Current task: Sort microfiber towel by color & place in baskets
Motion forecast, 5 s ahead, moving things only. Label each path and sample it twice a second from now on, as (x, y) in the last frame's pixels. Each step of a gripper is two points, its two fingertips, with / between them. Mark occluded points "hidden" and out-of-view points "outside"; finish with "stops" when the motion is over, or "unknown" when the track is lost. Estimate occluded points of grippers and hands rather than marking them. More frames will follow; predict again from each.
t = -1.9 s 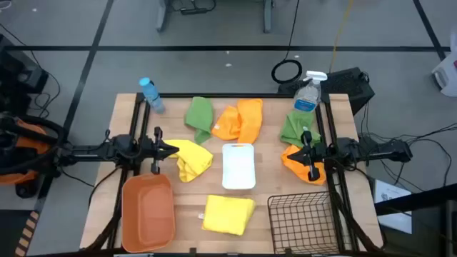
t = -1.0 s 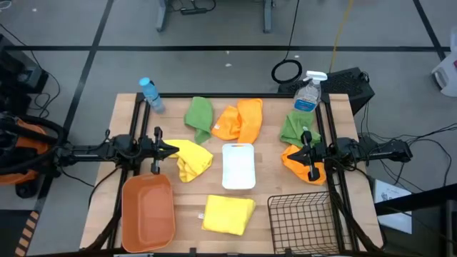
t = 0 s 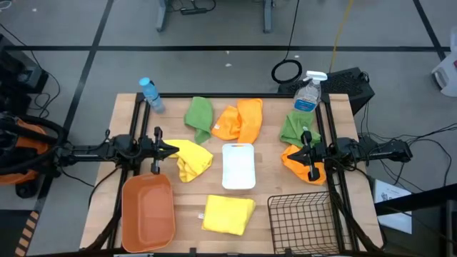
robot's left gripper: (179, 150)/(179, 151) (179, 150)/(179, 151) (179, 150)/(179, 151) (179, 150)/(179, 151) (179, 150)/(179, 151) (170, 144)/(170, 144) (150, 123)/(150, 123) (167, 117)/(167, 119) (177, 121)/(178, 126) (183, 124)/(183, 129) (188, 125)/(188, 130)
robot's right gripper: (287, 157)/(287, 157) (287, 157)/(287, 157) (287, 157)/(287, 157) (287, 157)/(287, 157) (287, 157)/(287, 157) (287, 157)/(287, 157) (287, 157)/(287, 157) (288, 155)/(288, 155) (290, 155)/(290, 155) (308, 141)/(308, 141) (304, 133)/(304, 133)

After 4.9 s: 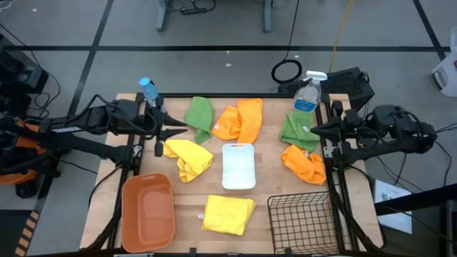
green microfiber towel: (199, 119) (199, 119) (199, 119) (199, 119) (199, 119) (200, 119) (201, 119) (202, 118) (202, 117) (205, 115) (217, 121)
robot's left gripper: (187, 125)/(187, 130) (188, 125)/(188, 130) (190, 125)/(190, 129) (198, 119)/(199, 123) (197, 114)/(203, 123) (199, 113)/(208, 125) (201, 120)/(209, 130) (203, 124)/(204, 125) (204, 121)/(205, 122) (205, 115)/(205, 116) (210, 120)/(210, 121)
robot's right gripper: (308, 132)/(308, 132) (288, 140)/(288, 139) (279, 142)/(280, 136) (275, 146)/(276, 140) (269, 148)/(270, 141) (260, 151)/(261, 145) (258, 153)/(259, 147) (258, 153)/(259, 147) (258, 153)/(260, 147) (259, 153)/(260, 147) (251, 148)/(252, 141)

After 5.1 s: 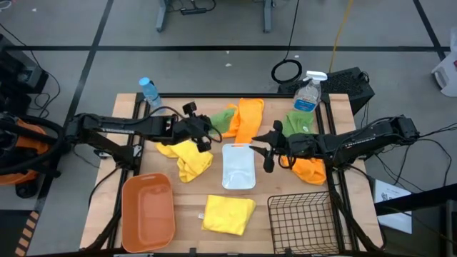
green microfiber towel: (220, 122) (228, 132) (233, 137) (235, 140) (234, 141) (234, 146) (236, 149) (236, 152) (236, 154) (236, 156) (241, 161)
robot's left gripper: (212, 121)/(212, 122) (221, 129)/(221, 130) (224, 132)/(224, 133) (225, 137)/(225, 138) (225, 138)/(225, 140) (227, 143)/(226, 145) (228, 145)/(227, 146) (231, 149)/(231, 150) (234, 152)/(234, 153) (235, 150)/(234, 153) (223, 139)/(224, 152)
robot's right gripper: (249, 146)/(251, 139) (257, 133)/(263, 122) (244, 142)/(249, 131) (245, 150)/(252, 137) (252, 160)/(256, 149) (256, 154)/(255, 148) (248, 157)/(249, 153) (245, 157)/(249, 150) (242, 156)/(247, 147) (239, 156)/(240, 155) (250, 145)/(251, 145)

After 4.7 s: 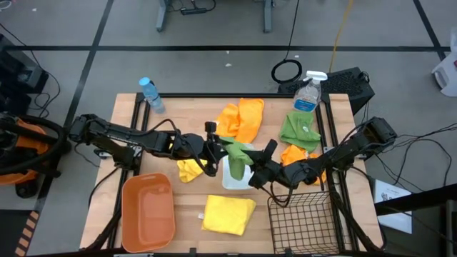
green microfiber towel: (236, 157) (245, 163) (253, 170) (259, 174) (254, 172) (250, 169) (247, 167) (246, 168) (243, 172) (241, 179) (240, 176)
robot's left gripper: (232, 143)/(232, 151) (215, 137)/(217, 151) (221, 143)/(224, 157) (236, 161)/(236, 177) (243, 170)/(243, 193) (244, 163)/(246, 188) (250, 153)/(254, 175) (250, 163)/(250, 165) (243, 169)/(243, 170) (244, 175)/(244, 176) (243, 171)/(243, 176)
robot's right gripper: (240, 153)/(240, 152) (263, 140)/(263, 140) (271, 162)/(272, 162) (266, 172)/(266, 172) (260, 172)/(261, 171) (256, 168)/(256, 168) (252, 164)/(252, 163) (250, 170)/(252, 167) (253, 181)/(261, 166) (238, 183)/(242, 168) (238, 175)/(239, 174)

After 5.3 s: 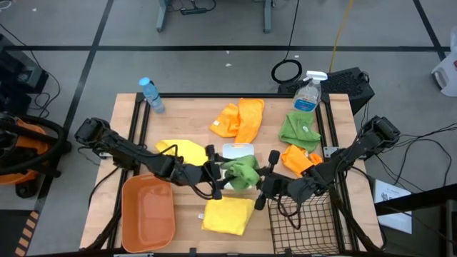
robot's left gripper: (235, 160)/(238, 175) (221, 161)/(224, 179) (220, 161)/(224, 178) (219, 157)/(224, 175) (218, 157)/(222, 174) (218, 158)/(222, 175) (218, 160)/(222, 177) (218, 160)/(222, 177) (218, 161)/(221, 178) (218, 161)/(221, 178) (218, 156)/(223, 173)
robot's right gripper: (242, 172)/(242, 171) (242, 160)/(242, 160) (235, 160)/(235, 160) (234, 162)/(235, 160) (236, 172)/(238, 162) (246, 178)/(248, 167) (254, 185)/(255, 173) (238, 184)/(238, 180) (238, 178)/(238, 178) (244, 173)/(244, 172) (284, 139)/(285, 137)

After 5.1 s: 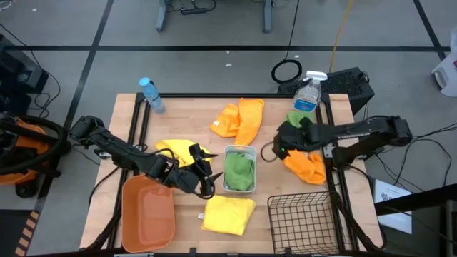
green microfiber towel with tag: (298, 130) (299, 131) (300, 131) (300, 131) (294, 131) (269, 135) (258, 149) (251, 159) (245, 168) (240, 169) (239, 172)
robot's left gripper: (218, 155)/(223, 172) (219, 156)/(224, 172) (220, 157)/(225, 173) (221, 157)/(225, 173) (221, 157)/(225, 173) (225, 156)/(229, 173) (233, 149)/(239, 167) (242, 162)/(243, 181) (245, 169)/(245, 180) (236, 169)/(236, 169) (229, 169)/(229, 169)
robot's right gripper: (285, 136)/(286, 135) (294, 134)/(302, 129) (289, 137)/(300, 130) (292, 137)/(296, 133) (287, 134)/(287, 134) (271, 139)/(271, 138) (260, 160)/(260, 160) (252, 173)/(252, 172) (250, 173)/(250, 173) (250, 178)/(249, 169) (259, 183)/(258, 168)

